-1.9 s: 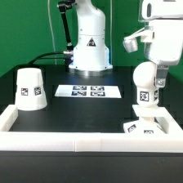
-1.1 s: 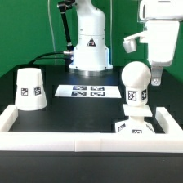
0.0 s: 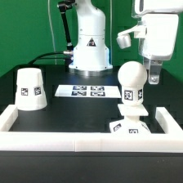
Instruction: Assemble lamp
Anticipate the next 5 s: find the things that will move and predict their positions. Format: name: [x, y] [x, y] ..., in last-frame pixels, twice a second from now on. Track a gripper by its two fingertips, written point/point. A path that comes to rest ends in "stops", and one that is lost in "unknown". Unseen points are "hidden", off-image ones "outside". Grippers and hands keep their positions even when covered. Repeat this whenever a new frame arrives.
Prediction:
white lamp bulb: [132, 82] [132, 82] [132, 82] [132, 83] [135, 84] [136, 84] [138, 85] [142, 86] [145, 86] [150, 86] [151, 87]
white lamp base: [132, 122] [132, 122] [132, 122] [132, 122] [134, 123] [135, 123] [138, 124] [142, 124] [147, 124] [149, 124] [149, 124]
gripper: [153, 82]/[148, 78] [145, 82]/[141, 78] [133, 85]/[131, 80] [130, 87]/[130, 82] [127, 87]/[135, 83] [124, 87]/[141, 84] [123, 86]/[147, 85] [126, 86]/[155, 87] [131, 85]/[159, 88] [138, 84]/[161, 89] [145, 83]/[160, 91]

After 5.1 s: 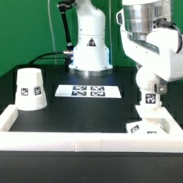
white lamp bulb: [151, 87] [155, 87] [155, 86] [155, 86] [155, 86] [154, 87] [153, 87] [153, 87] [152, 87] [153, 87] [154, 88]
gripper: [146, 82]/[159, 92] [147, 84]/[168, 92] [144, 82]/[177, 84] [141, 84]/[176, 82] [139, 88]/[167, 81] [142, 89]/[160, 80] [152, 90]/[153, 81] [155, 92]/[145, 83] [153, 91]/[145, 84] [147, 91]/[152, 84] [142, 90]/[158, 85]

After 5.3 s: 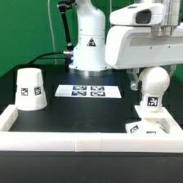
gripper: [140, 89]/[161, 86] [137, 88]/[164, 87] [136, 86]/[165, 88] [141, 85]/[165, 90] [147, 85]/[164, 92] [146, 84]/[171, 91] [141, 86]/[176, 87] [139, 88]/[173, 84] [141, 89]/[169, 82] [150, 90]/[164, 82] [157, 92]/[154, 83]

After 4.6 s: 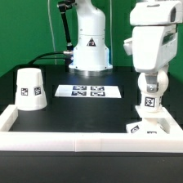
gripper: [153, 91]/[162, 82] [158, 92]/[153, 84] [158, 92]/[148, 84] [156, 92]/[149, 85] [146, 91]/[156, 85] [141, 90]/[160, 86] [138, 89]/[163, 88] [136, 87]/[165, 90] [137, 85]/[165, 91] [142, 84]/[161, 92] [148, 83]/[160, 93]

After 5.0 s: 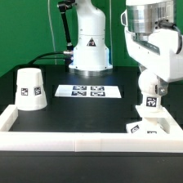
gripper: [148, 83]/[160, 93] [153, 83]/[160, 93] [153, 82]/[170, 92] [148, 84]/[177, 90] [138, 86]/[171, 87] [137, 89]/[171, 85] [142, 85]/[168, 78] [142, 86]/[160, 77] [147, 89]/[153, 80] [156, 94]/[151, 83] [156, 94]/[148, 84]

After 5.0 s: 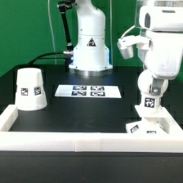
gripper: [156, 94]/[148, 84] [153, 93]/[149, 85] [147, 92]/[159, 86] [142, 91]/[163, 87] [138, 89]/[165, 88] [135, 87]/[164, 89] [132, 87]/[167, 89] [133, 77]/[165, 78] [126, 79]/[157, 79] [94, 78]/[123, 78] [79, 78]/[108, 78]

